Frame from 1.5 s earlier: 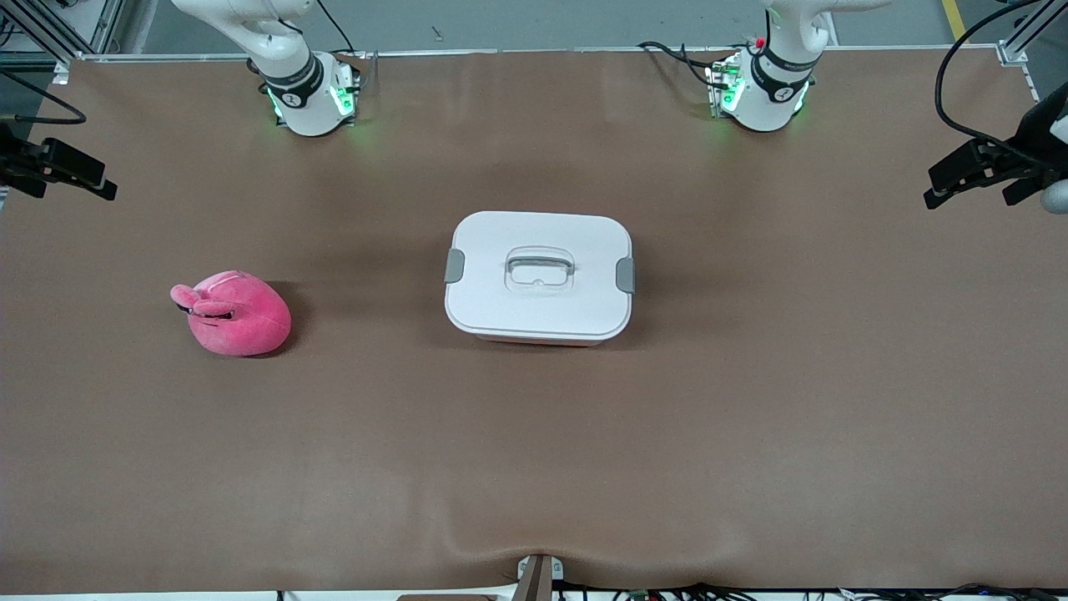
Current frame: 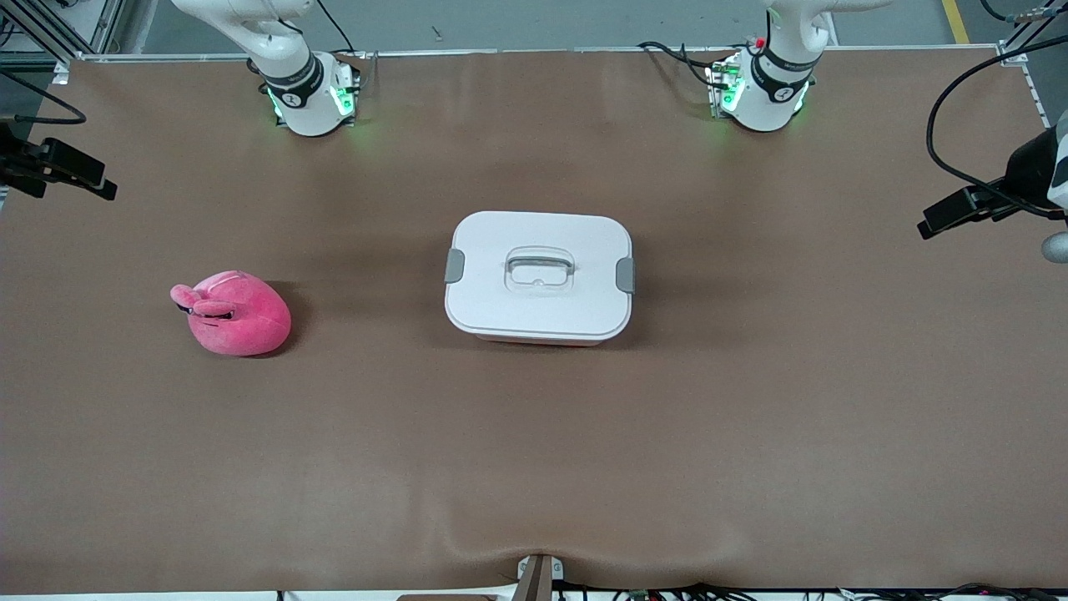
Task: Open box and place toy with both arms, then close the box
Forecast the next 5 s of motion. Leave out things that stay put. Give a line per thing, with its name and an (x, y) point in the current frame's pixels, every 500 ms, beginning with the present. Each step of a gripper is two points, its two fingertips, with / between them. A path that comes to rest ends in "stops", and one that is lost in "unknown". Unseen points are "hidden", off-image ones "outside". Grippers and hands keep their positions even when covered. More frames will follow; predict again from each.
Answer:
robot's left gripper: (924, 233)/(989, 216) (873, 239)/(924, 204) (826, 241)/(860, 194) (764, 239)/(788, 185) (722, 258)/(736, 200) (687, 278)/(696, 220) (631, 274)/(635, 219) (598, 275)/(600, 222) (566, 276)/(565, 226) (541, 281)/(539, 235) (530, 279)/(530, 235)
robot's right gripper: (45, 192)/(111, 194) (49, 194)/(113, 197) (115, 206)/(179, 201) (147, 222)/(207, 216) (166, 250)/(218, 220) (177, 302)/(208, 253) (188, 336)/(195, 283) (201, 331)/(206, 282) (215, 332)/(219, 284) (220, 319)/(222, 297) (211, 313)/(212, 306)

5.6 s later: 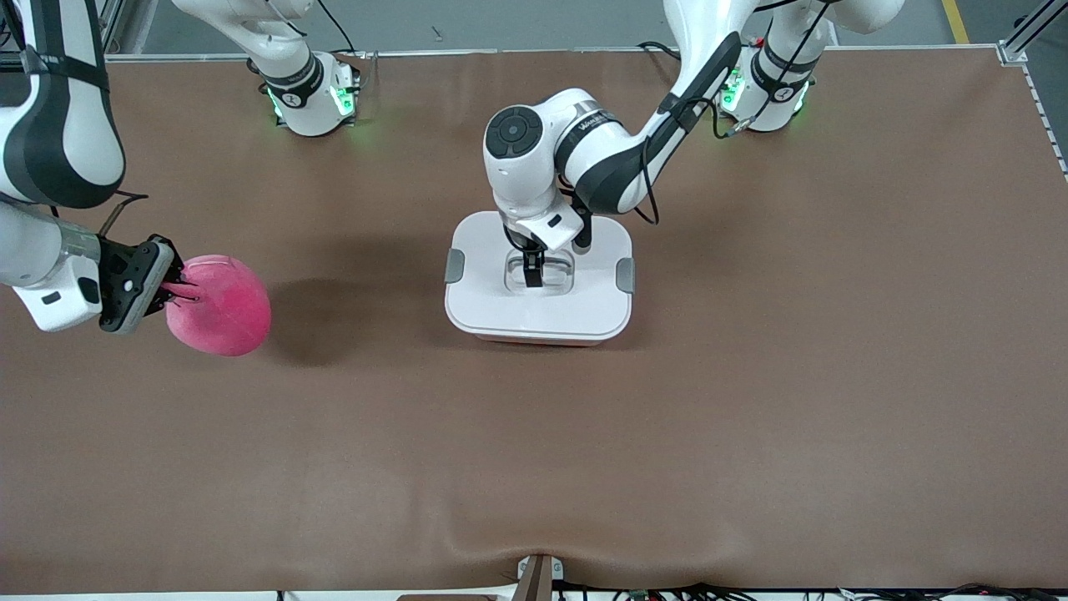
pink plush toy: (215, 305) (234, 294) (249, 282) (271, 274) (293, 266) (292, 267) (292, 267) (300, 263) (330, 255) (395, 241) (430, 255)
white box lid with handle: (539, 274) (539, 274) (539, 274) (540, 273) (541, 272) (541, 272) (539, 270) (537, 269) (563, 268) (632, 262) (698, 257)
robot's left gripper: (536, 281)/(536, 238) (540, 277)/(541, 245) (542, 274)/(542, 252) (544, 273)/(543, 256) (543, 267)/(543, 263) (543, 267)/(543, 263) (542, 266)/(543, 262) (540, 262)/(540, 259) (563, 263)/(563, 260) (642, 247)/(641, 243) (707, 247)/(707, 243)
robot's right gripper: (187, 294)/(190, 287) (202, 286)/(207, 279) (218, 276)/(224, 270) (233, 269)/(240, 264) (263, 260)/(270, 257) (261, 260)/(268, 257) (261, 260)/(268, 257) (268, 258)/(275, 255) (289, 252)/(296, 250) (379, 222)/(386, 217) (431, 228)/(438, 224)

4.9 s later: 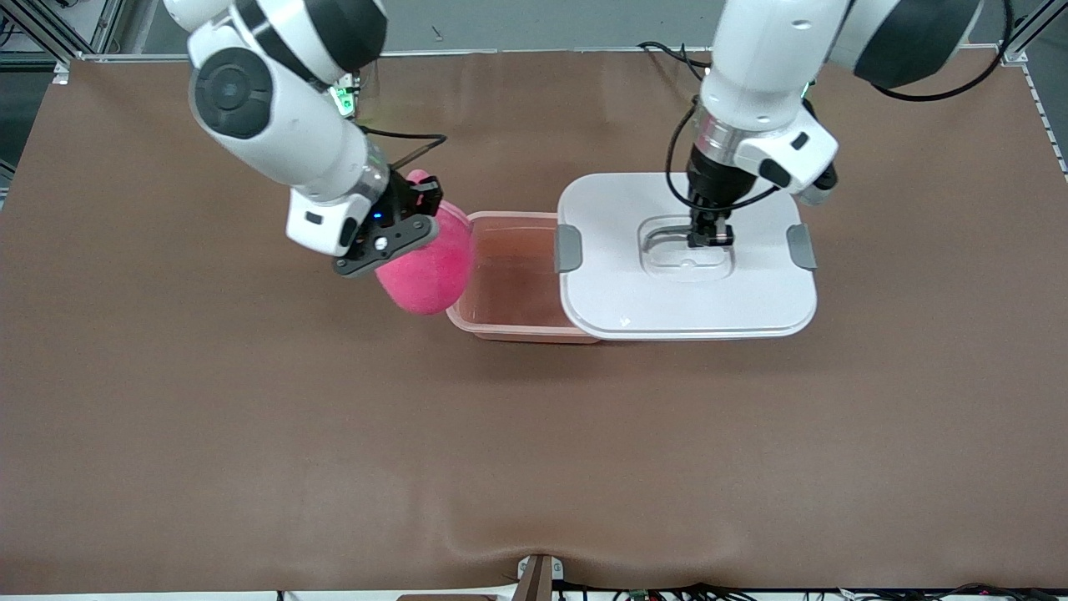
pink plush toy: (422, 252) (452, 264) (477, 266) (493, 269) (502, 274) (507, 278) (518, 279) (533, 279) (538, 279) (528, 280) (522, 280)
white box lid with handle: (686, 255) (736, 262) (784, 263) (815, 256) (821, 252) stops
robot's left gripper: (693, 245)/(692, 241) (739, 254)/(739, 249) (799, 255)/(798, 250) (830, 247)/(830, 243) stops
robot's right gripper: (417, 231)/(424, 227) (450, 246)/(458, 243) (471, 246)/(478, 242) (485, 252)/(492, 248) (485, 271)/(491, 268) (496, 274)/(502, 270) (527, 268)/(533, 265) (566, 266)/(573, 265) (578, 268)/(584, 267) (566, 278)/(598, 273) (548, 295)/(600, 288)

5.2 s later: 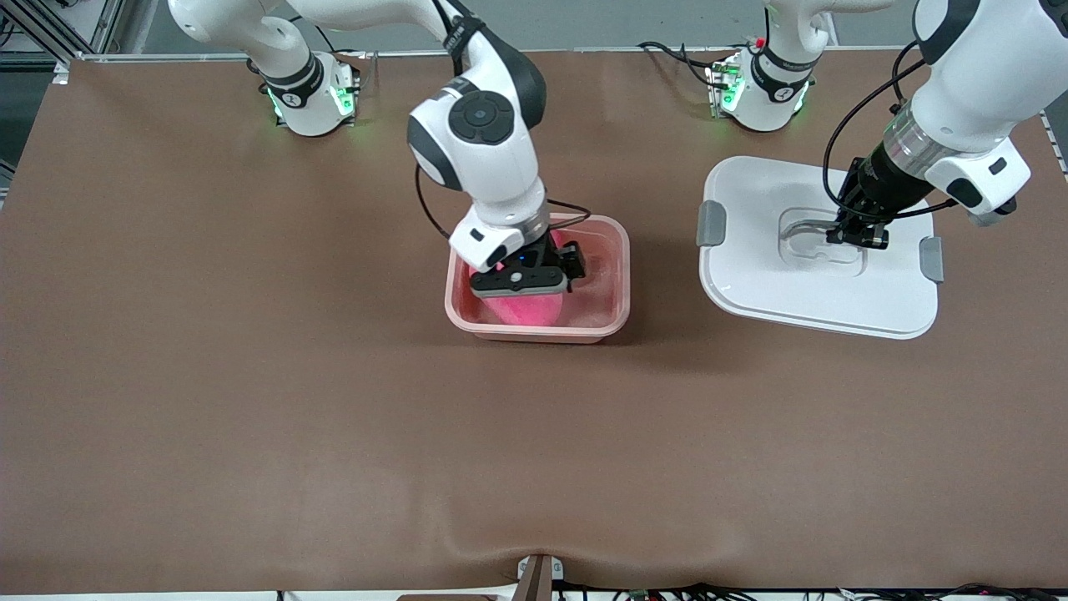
white box lid with handle: (819, 247) (783, 242) (747, 239) (703, 247) (634, 264) (576, 268) (561, 271) (548, 273) stops
robot's left gripper: (833, 241)/(832, 237) (802, 237)/(802, 233) (759, 232)/(759, 228) (709, 235)/(709, 231) (645, 259)/(645, 255) (584, 261)/(584, 257) (560, 260)/(560, 257) (548, 264)/(548, 260) stops
robot's right gripper: (517, 293)/(570, 289) (397, 316)/(455, 307) (250, 302)/(310, 288) (127, 254)/(189, 247) (89, 198)/(152, 192) (75, 194)/(140, 190) (61, 190)/(126, 189) (58, 190)/(124, 189) (57, 210)/(123, 208) (48, 210)/(115, 209) (45, 208)/(112, 208)

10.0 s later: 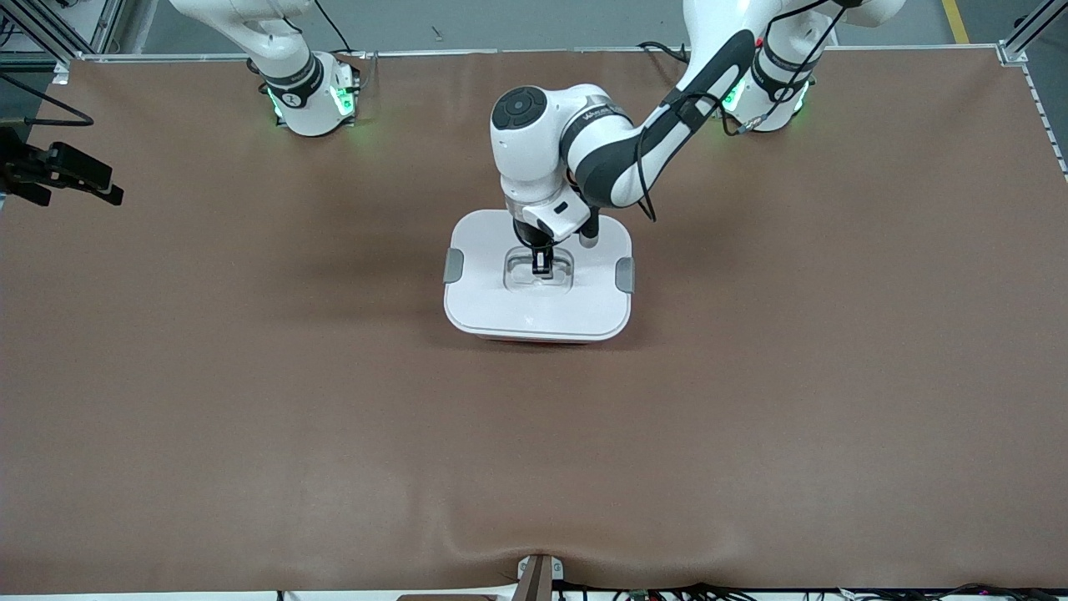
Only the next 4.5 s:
robot's left gripper: (546, 276)/(547, 264) (548, 281)/(548, 261) (548, 287)/(548, 246) (550, 274)/(545, 230) (573, 241)/(567, 193) (660, 254)/(657, 198) (724, 267)/(726, 208) (773, 276)/(788, 217) (836, 263)/(873, 212) (891, 255)/(949, 220)

